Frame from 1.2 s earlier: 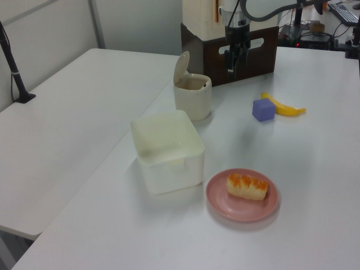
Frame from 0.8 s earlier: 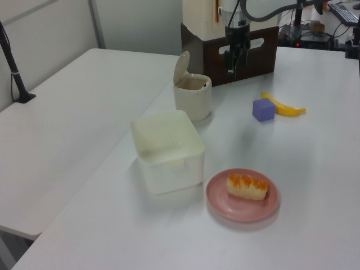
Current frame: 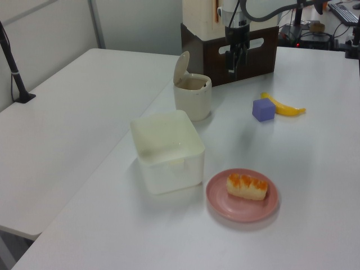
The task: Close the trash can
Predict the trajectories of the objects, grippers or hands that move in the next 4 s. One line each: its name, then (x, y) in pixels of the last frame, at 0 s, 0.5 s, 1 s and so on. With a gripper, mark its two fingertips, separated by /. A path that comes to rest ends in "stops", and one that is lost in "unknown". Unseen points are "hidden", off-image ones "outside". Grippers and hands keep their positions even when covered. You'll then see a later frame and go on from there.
gripper: (243, 64)/(233, 77) (226, 66)/(222, 71) (189, 46)/(189, 46) (179, 39)/(179, 39) (187, 60)/(187, 60) (198, 81)/(198, 81) (198, 82)/(197, 82) (230, 63)/(227, 66) (253, 47)/(245, 58)

